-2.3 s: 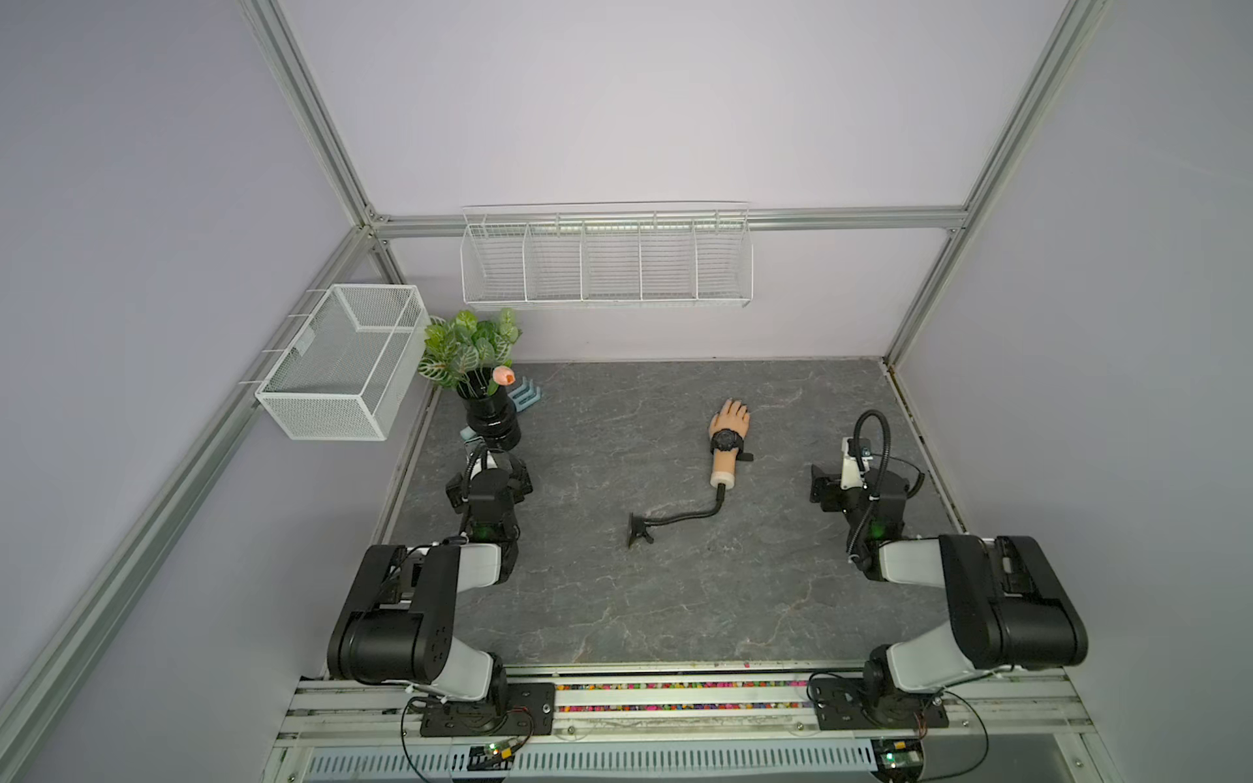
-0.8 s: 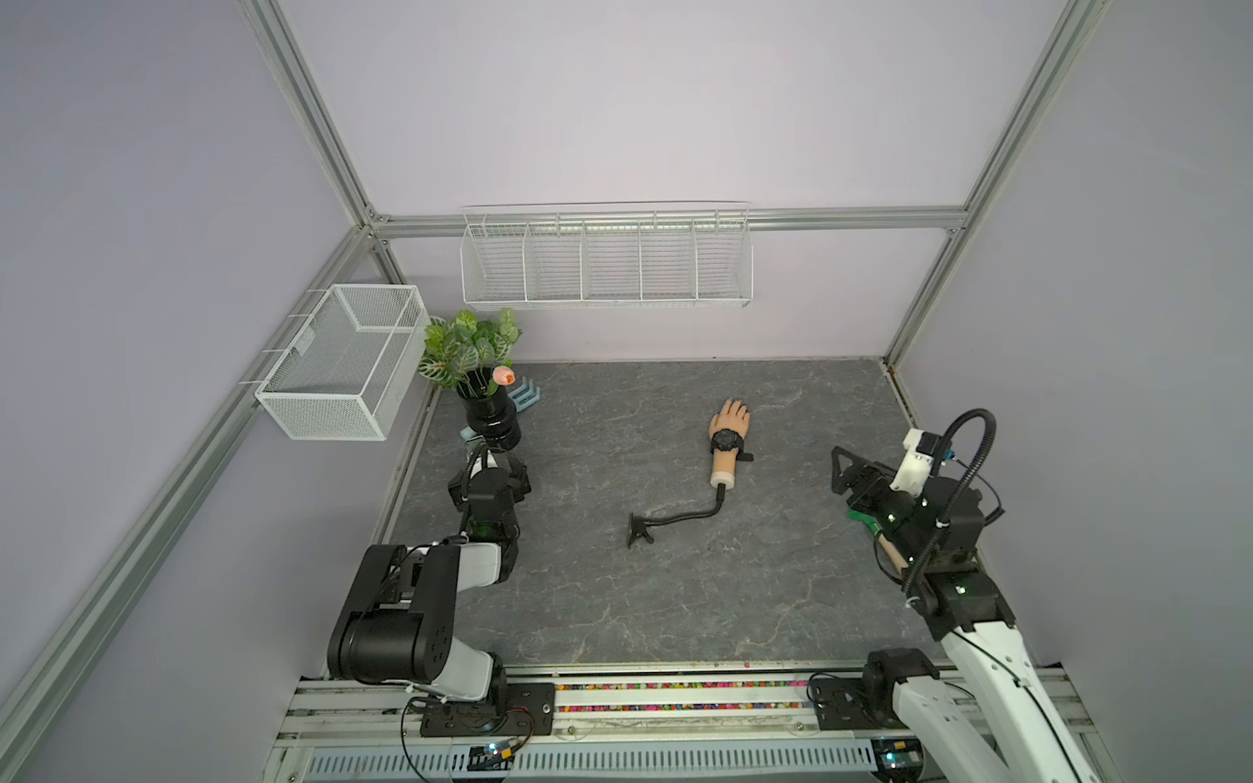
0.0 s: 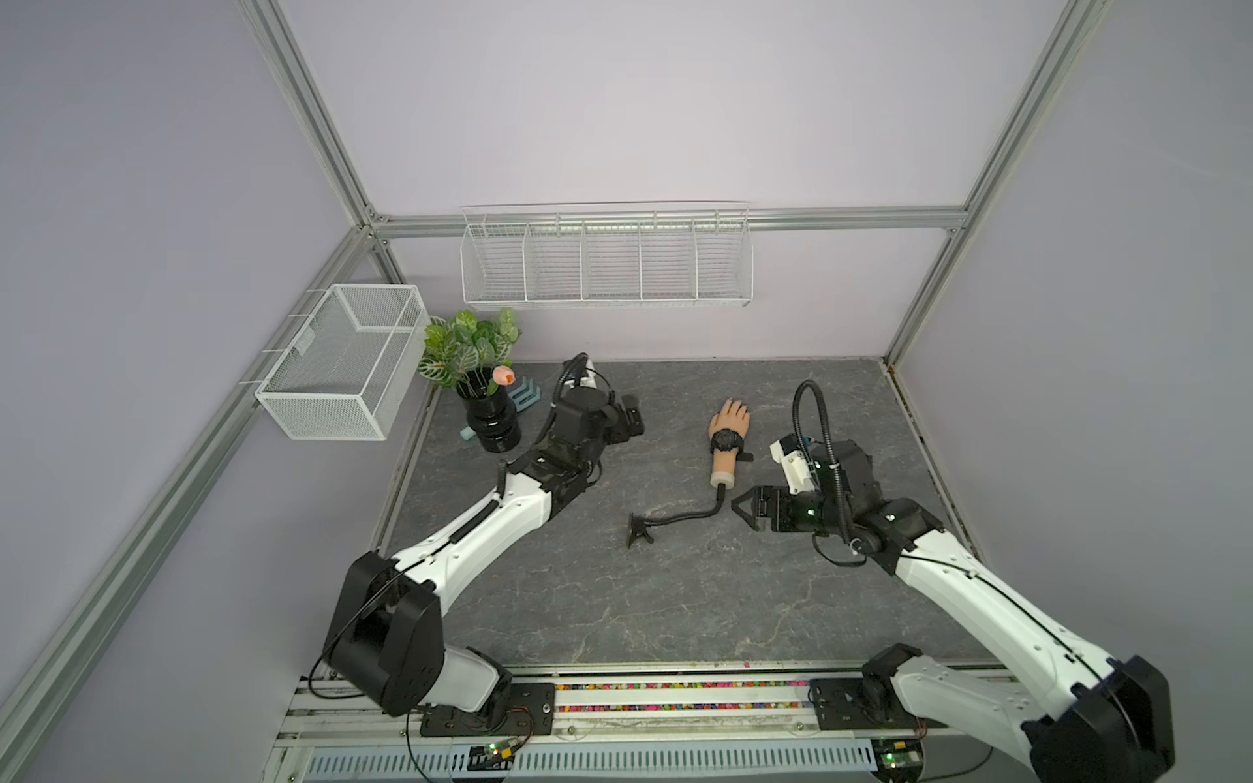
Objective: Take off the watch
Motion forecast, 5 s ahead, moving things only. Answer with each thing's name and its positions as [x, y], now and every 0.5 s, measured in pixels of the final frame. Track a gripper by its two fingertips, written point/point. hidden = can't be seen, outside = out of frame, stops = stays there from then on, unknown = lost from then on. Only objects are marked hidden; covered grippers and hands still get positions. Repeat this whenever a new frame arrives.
black wristwatch: [728, 442] [730, 444] [732, 444] [734, 456] [722, 503] [721, 507] [718, 506] [715, 503] [715, 503] hidden [713, 497]
mannequin hand on gooseneck stand: [717, 464] [717, 464] [718, 466] [720, 470] [713, 503] [711, 507] stops
robot's left gripper: [589, 408]/[636, 399] [699, 442]/[744, 442] [711, 462]/[739, 467] [713, 476]/[732, 482] [695, 514]/[708, 526] [680, 521]/[707, 548] [688, 500]/[717, 534] [696, 513]/[712, 537] [695, 515]/[707, 533] [695, 518]/[702, 527] [694, 515]/[703, 522]
robot's right gripper: [732, 505]/[767, 506] [777, 495]/[812, 510] [804, 500]/[841, 519] [806, 500]/[842, 520] [778, 504]/[814, 516] [767, 505]/[804, 514] [768, 501]/[804, 510] [774, 498]/[811, 507] [779, 502]/[818, 512] [789, 492]/[822, 508] [741, 523]/[780, 511]

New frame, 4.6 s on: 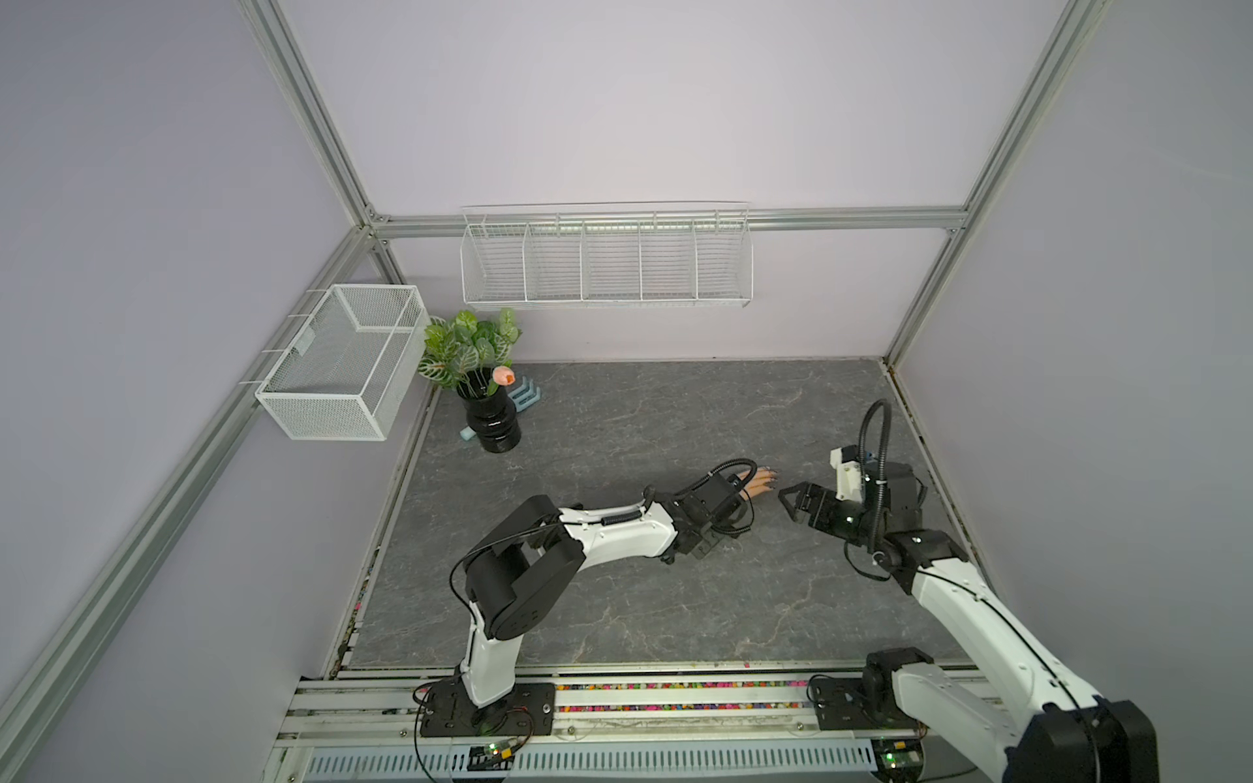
robot's left gripper: [694, 518]/[702, 526] [694, 515]/[702, 521] [693, 515]/[701, 518] [698, 513]/[704, 511] [698, 509]/[702, 502] [674, 507]/[694, 486] [670, 450]/[697, 450] [664, 459]/[690, 472] [658, 464]/[684, 484] [685, 467]/[706, 492] [697, 461]/[713, 485]
robot's right gripper: [778, 495]/[812, 506] [735, 521]/[776, 506] [721, 492]/[750, 498] [711, 492]/[737, 505] [710, 480]/[745, 493] [714, 483]/[749, 495] [715, 474]/[748, 483] [709, 479]/[719, 482] [719, 469]/[722, 469] stops

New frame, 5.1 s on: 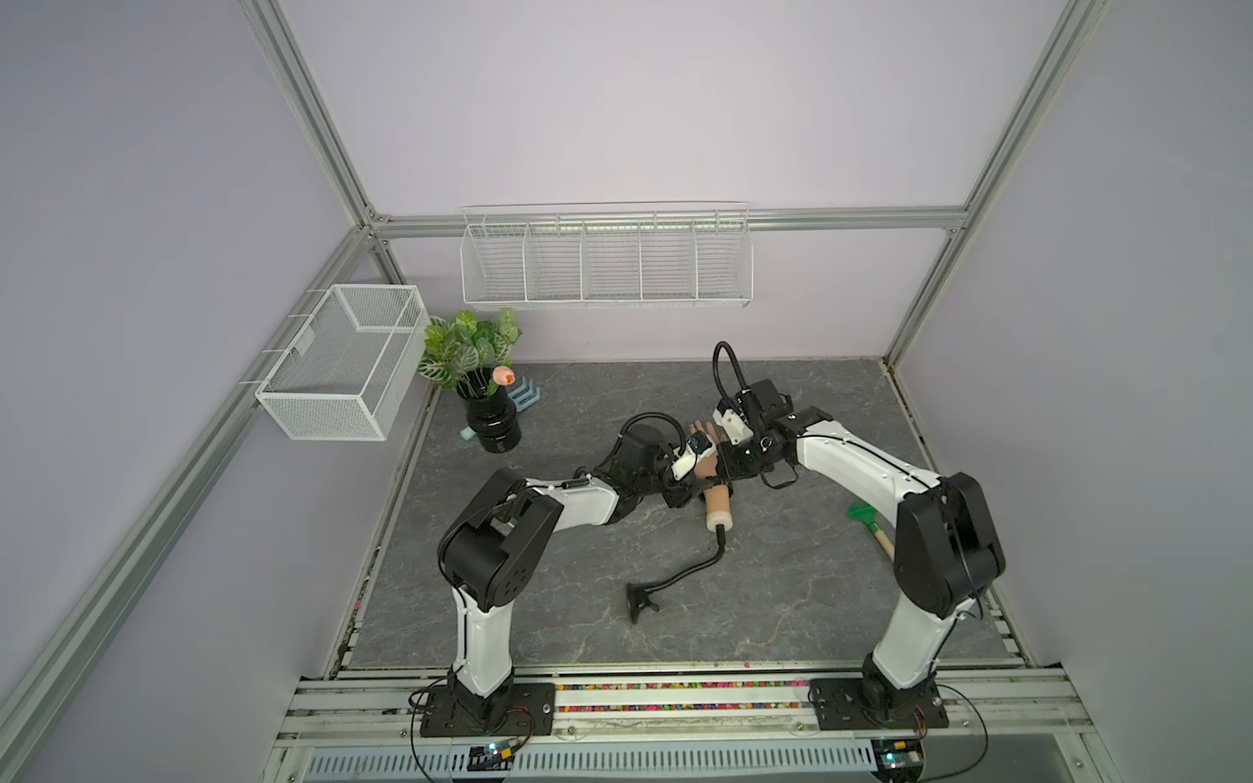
robot's left gripper: [698, 459]/[713, 484] [707, 462]/[714, 484] [706, 465]/[711, 488] [708, 468]/[712, 488] [710, 480]/[714, 502] [717, 485]/[719, 502] [715, 484]/[718, 495] [719, 483]/[722, 492] [723, 485]/[726, 493] [709, 482]/[713, 488] [705, 485]/[707, 489]
robot's right gripper: [716, 472]/[720, 471] [713, 477]/[717, 476] [718, 481]/[722, 482] [719, 486]/[723, 486] [724, 482]/[727, 483] [726, 475]/[730, 476] [725, 473]/[729, 474] [737, 471]/[763, 474] [743, 480]/[778, 473] [737, 483]/[768, 474] [723, 487]/[748, 473]

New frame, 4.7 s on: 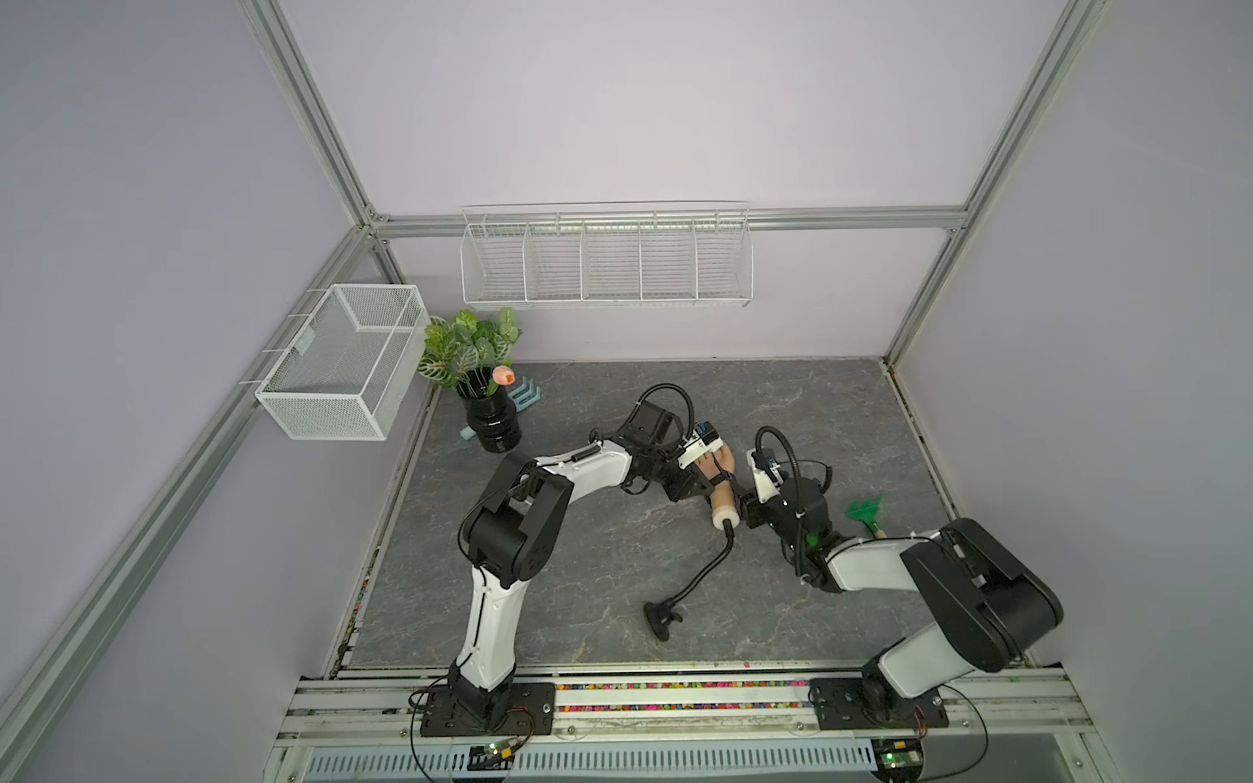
mannequin hand on gooseneck stand: [715, 503] [709, 504] [703, 505] [701, 500] [699, 494] [696, 491] stops
robot's left gripper: [709, 484]/[713, 490] [704, 486]/[704, 487] [692, 488]/[704, 504] [691, 480]/[705, 493] [697, 475]/[704, 484] [697, 474]/[701, 480] [700, 478]/[702, 481] [684, 475]/[696, 487] [677, 469]/[693, 484] [688, 463]/[706, 481] [685, 461]/[697, 472]
robot's right gripper: [730, 483]/[758, 471] [723, 488]/[747, 475] [717, 490]/[731, 480] [718, 486]/[727, 480] [716, 485]/[722, 481] [714, 486]/[729, 477] [715, 477]/[722, 473] [712, 470]/[715, 468] [716, 469]/[726, 464] [739, 481]/[774, 474] [750, 478]/[791, 473]

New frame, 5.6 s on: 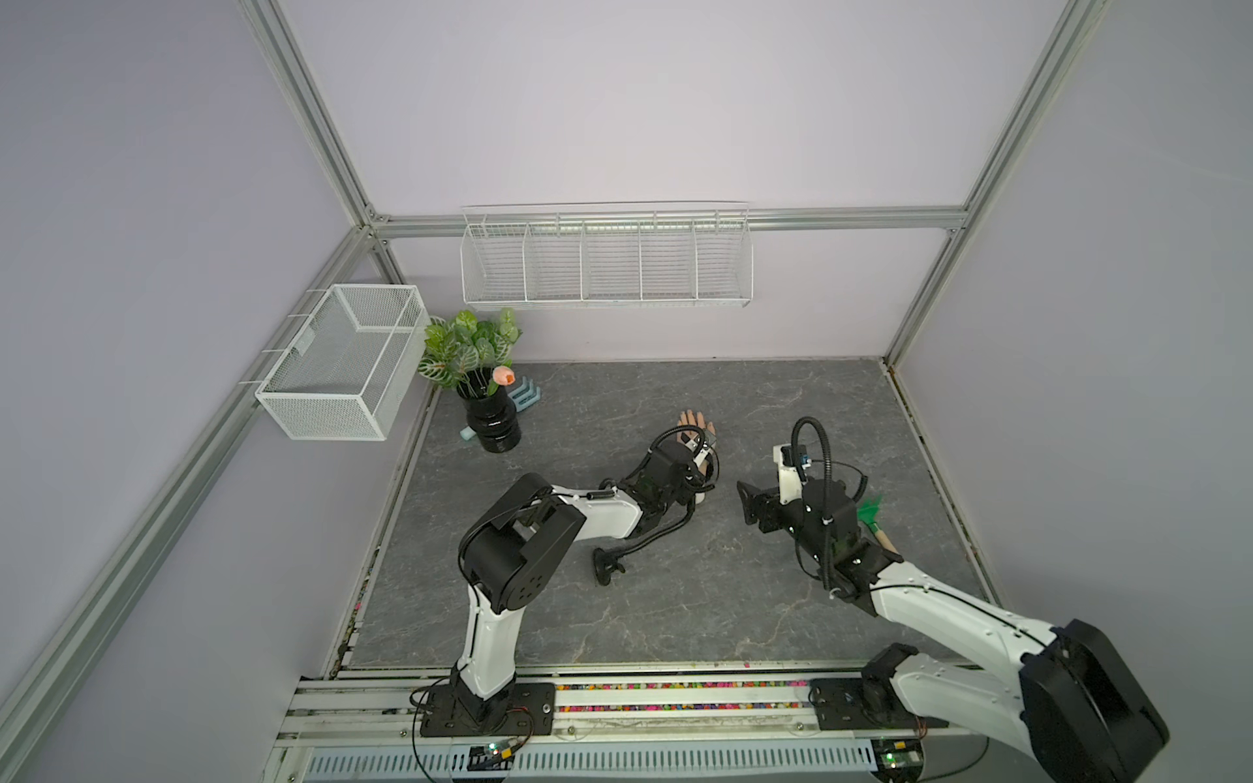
robot's left gripper: [689, 459]/[690, 460] [691, 465]/[692, 466] [688, 469]/[689, 470] [687, 469]/[688, 470] [688, 469]/[689, 469] [685, 469]/[686, 470] [684, 469]/[685, 470] [684, 470]/[685, 471] [682, 464]/[683, 464] [657, 452]/[657, 451] [676, 455]/[677, 455]
robot's right gripper: [738, 484]/[776, 475] [709, 501]/[743, 479] [724, 458]/[759, 423] [711, 479]/[729, 442] [700, 471]/[709, 448] [695, 459]/[700, 445] [706, 463]/[710, 451] [708, 459]/[709, 456] [706, 469]/[707, 466] [716, 479]/[722, 469] [688, 442]/[699, 425]

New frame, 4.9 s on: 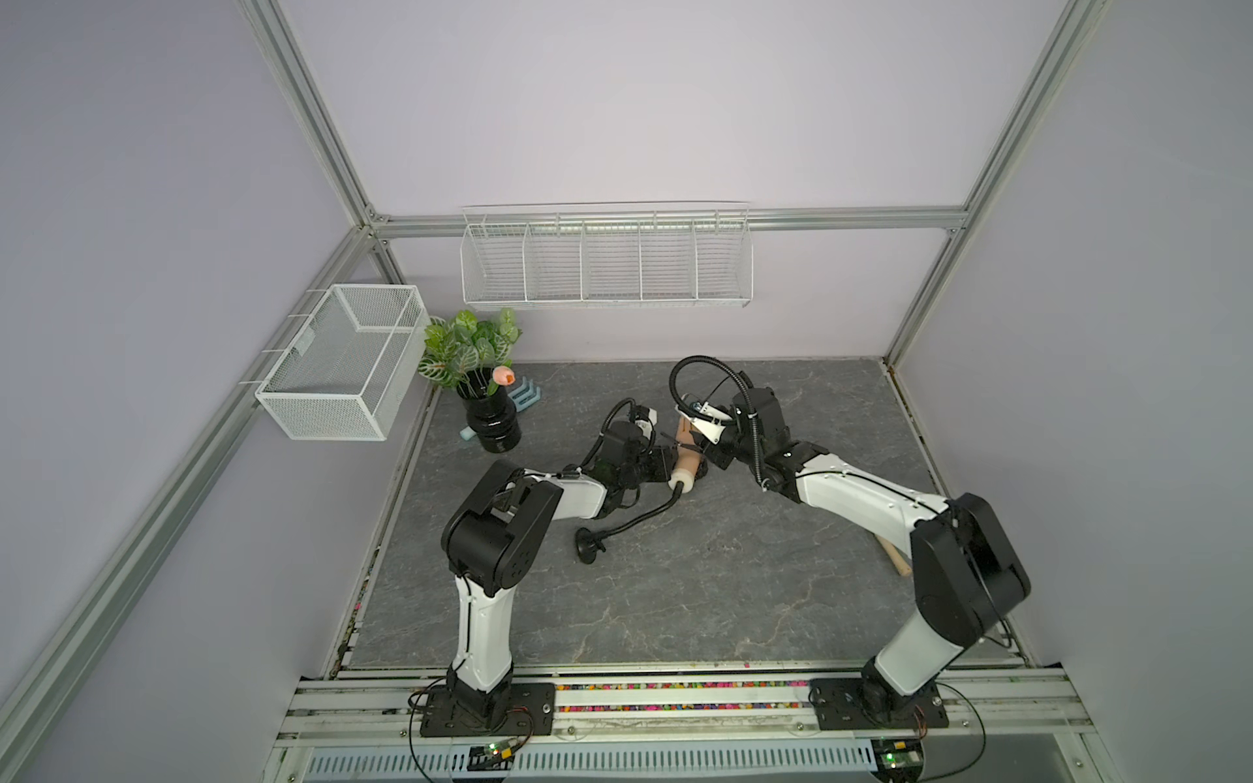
robot's right gripper: [692, 433]/[704, 415] [687, 457]/[695, 440] [686, 447]/[687, 445] [692, 459]/[692, 456] [694, 460]/[695, 457] [696, 461]/[697, 458] [699, 457]/[699, 454] [702, 467]/[704, 458] [692, 452]/[702, 434] [687, 447]/[697, 427] [682, 447]/[688, 423]

